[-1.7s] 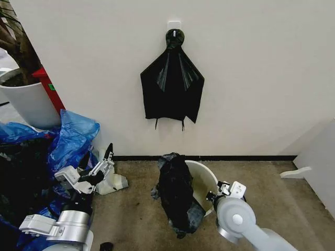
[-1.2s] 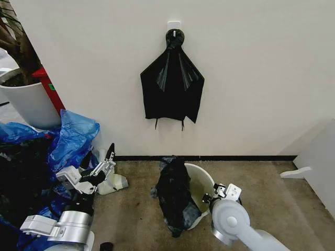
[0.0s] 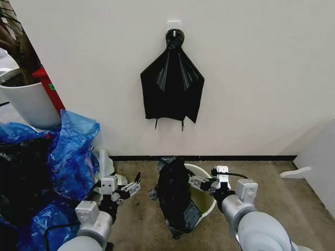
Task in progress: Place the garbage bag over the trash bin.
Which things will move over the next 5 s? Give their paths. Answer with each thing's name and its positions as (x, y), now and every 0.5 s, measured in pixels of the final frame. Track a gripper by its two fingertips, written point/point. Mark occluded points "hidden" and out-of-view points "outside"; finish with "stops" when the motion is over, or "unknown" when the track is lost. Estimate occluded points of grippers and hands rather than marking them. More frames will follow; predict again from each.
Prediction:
black garbage bag: (176, 198) (176, 198) (176, 198) (176, 198) (176, 198) (177, 197) (175, 196) (174, 186) (172, 175) (172, 167) (175, 166)
white trash bin: (188, 194) (188, 194) (188, 194) (188, 194) (188, 194) (188, 194) (188, 195) (187, 185) (186, 175) (188, 167) (190, 166)
robot's left gripper: (114, 172)/(137, 173) (116, 160)/(139, 162) (140, 173)/(161, 178) (147, 176)/(167, 181) (156, 178)/(174, 183) (155, 179)/(173, 184) (158, 180)/(171, 184) (161, 180)/(164, 180) (160, 163)/(161, 163) (162, 152)/(162, 152) (164, 151)/(165, 151)
robot's right gripper: (210, 171)/(189, 170) (211, 169)/(190, 169) (216, 167)/(196, 165) (215, 168)/(195, 166) (217, 166)/(198, 163) (219, 166)/(199, 163) (218, 167)/(199, 163) (209, 173)/(191, 171) (198, 177)/(182, 175) (195, 168)/(180, 165) (188, 170)/(175, 168)

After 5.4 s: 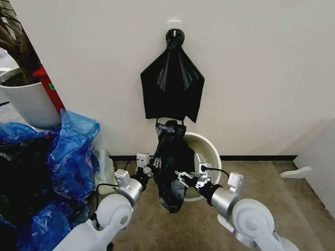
black garbage bag: (174, 166) (171, 165) (170, 163) (170, 161) (170, 161) (172, 164) (174, 167) (175, 169) (178, 170) (181, 172) (182, 171)
white trash bin: (189, 166) (186, 166) (182, 165) (181, 164) (183, 165) (185, 168) (187, 173) (187, 176) (186, 181) (185, 187) (184, 189)
robot's left gripper: (162, 151)/(162, 151) (158, 152)/(159, 152) (154, 151)/(155, 151) (153, 149)/(154, 149) (156, 148)/(156, 148) (160, 151)/(161, 151) (161, 153)/(162, 153) (160, 153)/(160, 153) (154, 155)/(155, 155) (154, 157)/(155, 157) (163, 166)/(164, 166)
robot's right gripper: (180, 169)/(173, 168) (181, 166)/(181, 166) (192, 156)/(192, 156) (191, 156)/(185, 156) (195, 153)/(179, 157) (190, 158)/(172, 162) (185, 162)/(172, 165) (183, 163)/(181, 163) (191, 158)/(191, 158) (212, 152)/(212, 152) (216, 155)/(216, 155)

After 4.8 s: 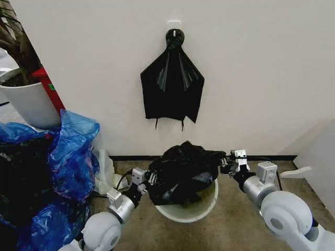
black garbage bag: (183, 173) (182, 170) (181, 167) (177, 162) (171, 156) (168, 147) (170, 150) (169, 149) (167, 147) (165, 149) (161, 154)
white trash bin: (184, 190) (183, 189) (182, 188) (178, 183) (170, 174) (166, 157) (167, 158) (165, 158) (164, 158) stops
robot's left gripper: (159, 163)/(160, 164) (161, 163)/(162, 163) (157, 162)/(158, 162) (152, 163)/(153, 164) (144, 156)/(145, 156) (141, 146)/(141, 146) (143, 149)/(144, 149) (141, 147)/(142, 147) (137, 146)/(137, 146) (133, 148)/(134, 148) (132, 148)/(133, 148)
robot's right gripper: (216, 153)/(216, 153) (214, 161)/(214, 161) (216, 155)/(213, 156) (226, 145)/(212, 148) (216, 159)/(200, 148) (202, 163)/(189, 147) (188, 162)/(176, 150) (187, 160)/(182, 156) (188, 162)/(188, 162) (191, 175)/(191, 175) (177, 206)/(177, 206)

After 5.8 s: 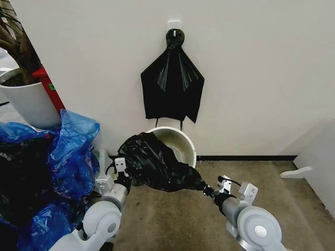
black garbage bag: (156, 163) (154, 164) (143, 165) (142, 166) (140, 159) (141, 159) (156, 167) (169, 170) (176, 172) (178, 175) (170, 173)
white trash bin: (162, 157) (159, 159) (149, 160) (150, 161) (152, 158) (150, 157) (159, 164) (167, 172) (174, 178) (177, 181) (170, 171)
robot's left gripper: (136, 154)/(137, 154) (136, 153)/(136, 152) (125, 154)/(126, 154) (126, 155)/(127, 155) (128, 149)/(129, 149) (126, 148)/(127, 148) (131, 150)/(132, 151) (149, 154)/(149, 154) (158, 159)/(158, 159) (160, 160)/(160, 160) (144, 152)/(145, 152)
robot's right gripper: (203, 184)/(203, 184) (206, 183)/(200, 183) (202, 176)/(183, 184) (191, 166)/(171, 174) (157, 166)/(134, 172) (170, 161)/(154, 164) (178, 152)/(174, 152) (203, 143)/(203, 143) (203, 145)/(203, 145) (208, 151)/(207, 151) (203, 149)/(192, 157)

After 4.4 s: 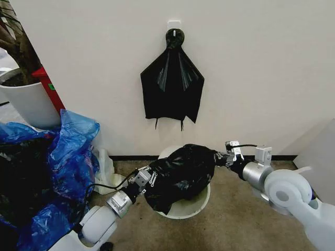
black garbage bag: (179, 176) (172, 174) (168, 171) (170, 178) (175, 182) (182, 184) (189, 185) (195, 182) (189, 174) (176, 163) (169, 156)
white trash bin: (179, 183) (171, 173) (167, 170) (170, 176) (176, 181) (182, 183) (189, 186) (195, 185) (190, 178) (178, 168) (171, 161)
robot's left gripper: (160, 161)/(161, 161) (146, 151)/(146, 151) (141, 152)/(142, 152) (146, 155)/(146, 155) (157, 160)/(157, 160) (162, 162)/(163, 163) (168, 162)/(168, 162) (169, 158)/(169, 159) (168, 155)/(168, 155) (153, 153)/(153, 153) (142, 146)/(142, 146)
robot's right gripper: (206, 149)/(206, 149) (206, 147)/(197, 152) (198, 146)/(183, 166) (187, 139)/(177, 161) (202, 127)/(188, 147) (212, 135)/(196, 151) (219, 140)/(208, 151) (225, 146)/(220, 152) (231, 144)/(228, 148) (222, 122)/(214, 122) (210, 147)/(189, 145)

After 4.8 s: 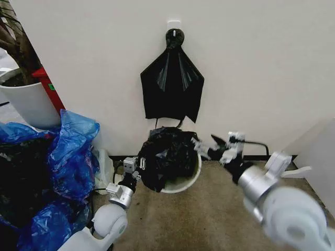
white trash bin: (170, 162) (172, 160) (172, 158) (170, 156) (170, 155) (170, 155) (169, 157) stops
robot's left gripper: (145, 148)/(145, 148) (147, 148)/(148, 148) (148, 146)/(149, 146) (144, 144)/(144, 144) (137, 142)/(138, 142) (140, 144)/(141, 144) (146, 150)/(147, 150) (143, 154)/(143, 154) (146, 155)/(146, 155) (140, 151)/(141, 151) (139, 150)/(139, 150)
robot's right gripper: (209, 133)/(191, 131) (198, 157)/(180, 154) (192, 160)/(179, 157) (188, 158)/(187, 158) (199, 160)/(199, 160) (203, 170)/(203, 170) (196, 166)/(195, 166) (191, 169)/(191, 169) (192, 170)/(192, 170) (208, 162)/(199, 167) (212, 168)/(194, 163)

